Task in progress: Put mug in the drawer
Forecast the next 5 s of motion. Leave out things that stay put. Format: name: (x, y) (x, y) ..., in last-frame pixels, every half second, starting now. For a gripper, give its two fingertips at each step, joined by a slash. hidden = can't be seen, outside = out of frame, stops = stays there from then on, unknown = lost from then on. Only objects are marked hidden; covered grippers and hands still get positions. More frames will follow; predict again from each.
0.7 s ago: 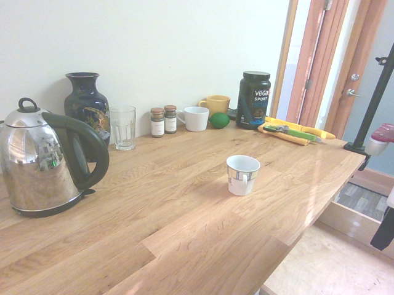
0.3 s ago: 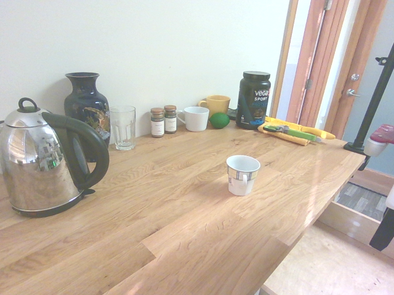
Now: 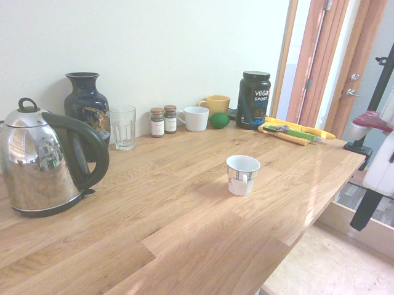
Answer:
robot gripper: (355, 229)/(377, 205) (295, 189)/(316, 172) (266, 182)/(287, 167) (244, 183)/(266, 168) (222, 184)/(246, 170) (223, 190)/(246, 175) (223, 195)/(247, 180) (223, 196)/(245, 182) (228, 193)/(243, 183) (234, 189)/(242, 184) (238, 187)/(244, 183)

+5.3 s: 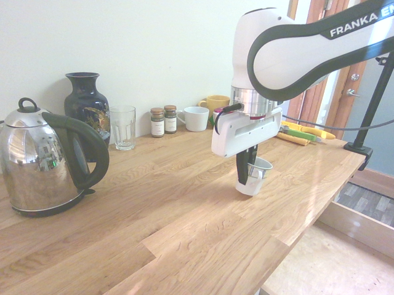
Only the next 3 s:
white mug with patterned rim: (253, 176) (279, 168) (326, 174) (368, 202) (392, 240) (389, 277) (384, 293)
robot gripper: (243, 184)/(249, 180) (268, 177)/(274, 173) (316, 183)/(322, 179) (362, 210)/(367, 206) (392, 248)/(393, 243) (386, 286)/(391, 281) (382, 294)/(387, 294)

